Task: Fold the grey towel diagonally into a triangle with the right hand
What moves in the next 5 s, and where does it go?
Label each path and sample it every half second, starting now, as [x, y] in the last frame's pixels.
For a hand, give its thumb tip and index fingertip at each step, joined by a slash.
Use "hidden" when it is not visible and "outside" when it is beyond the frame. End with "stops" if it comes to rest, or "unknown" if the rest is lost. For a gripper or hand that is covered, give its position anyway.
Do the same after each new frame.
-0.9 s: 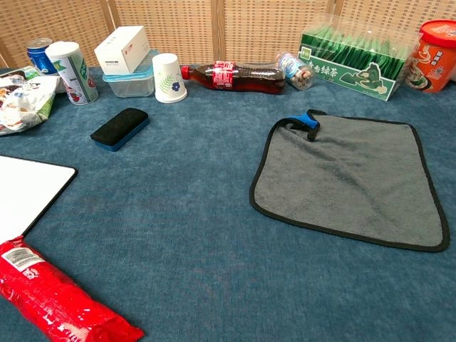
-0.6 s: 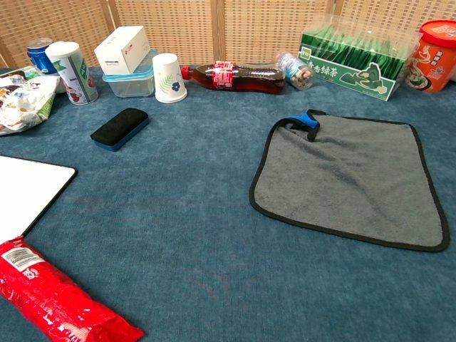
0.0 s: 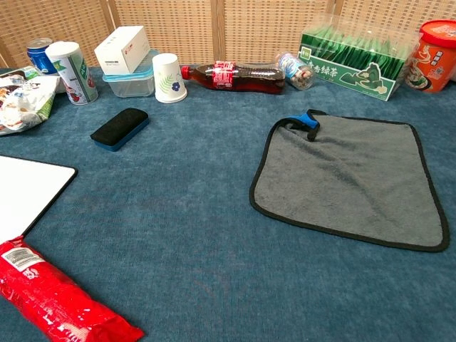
grey towel with blue underside: [349, 180] [349, 180] [349, 180] [349, 180] [349, 180] [349, 180] [349, 180] [349, 180] [350, 180] [352, 183] [356, 187]
right robot hand: outside [389, 115]/[370, 56] [326, 115]/[312, 72] [298, 124]/[289, 86] [291, 129]/[285, 98] [288, 132]/[287, 113] [285, 123]/[288, 119] [291, 125]/[293, 120] [301, 135]/[303, 129] [311, 153]/[312, 145] [344, 166]/[344, 157]

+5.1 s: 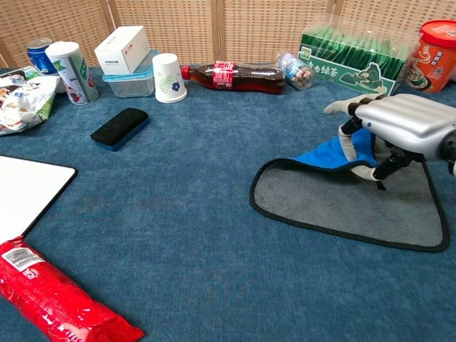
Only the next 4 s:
grey towel with blue underside: [357, 187] [359, 190] [361, 191] [362, 193] [366, 194] [371, 197] stops
right robot hand: [352, 169]/[352, 160] [366, 187]/[367, 178] [377, 199]/[378, 190] [383, 204]/[385, 194] [403, 215]/[404, 205] [426, 228]/[425, 217] [439, 243]/[392, 193] [436, 243]/[371, 155] outside

